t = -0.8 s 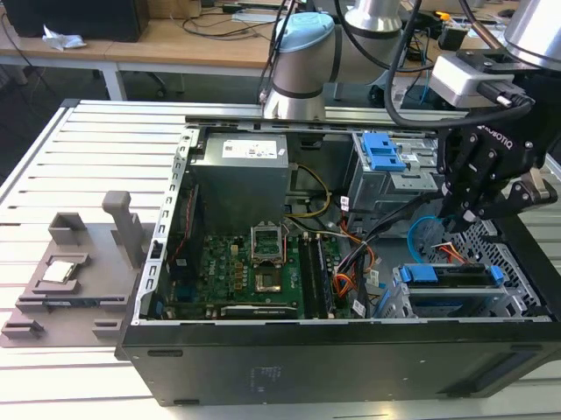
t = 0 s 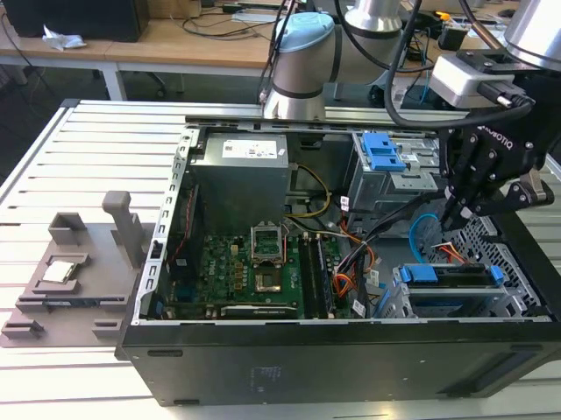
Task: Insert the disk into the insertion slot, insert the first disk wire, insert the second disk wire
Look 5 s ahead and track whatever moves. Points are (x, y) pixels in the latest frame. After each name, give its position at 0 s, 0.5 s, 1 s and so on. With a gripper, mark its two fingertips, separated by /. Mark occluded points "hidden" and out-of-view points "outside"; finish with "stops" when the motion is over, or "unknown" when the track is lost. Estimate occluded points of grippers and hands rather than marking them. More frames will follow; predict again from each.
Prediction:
blue SATA data cable: (422, 235) (423, 238) (427, 244) (430, 248) stops
gripper: (449, 219)/(452, 223) (451, 225)/(455, 229) (463, 249)/(467, 254) (464, 250)/(468, 255) (463, 250)/(466, 255) (462, 250)/(465, 255) (461, 249)/(463, 254) (459, 252)/(462, 257) (458, 252)/(460, 257) (457, 248)/(458, 253) (458, 253)/(460, 258)

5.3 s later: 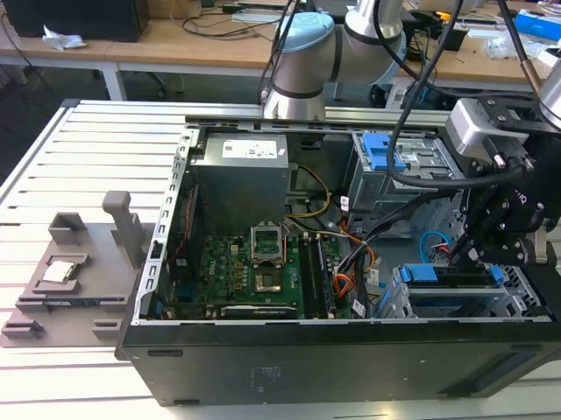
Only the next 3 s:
gripper: (459, 254)/(461, 260) (460, 258)/(462, 263) (459, 261)/(461, 266) (459, 263)/(461, 268) (458, 259)/(462, 271) (464, 252)/(468, 263) (464, 257)/(465, 257)

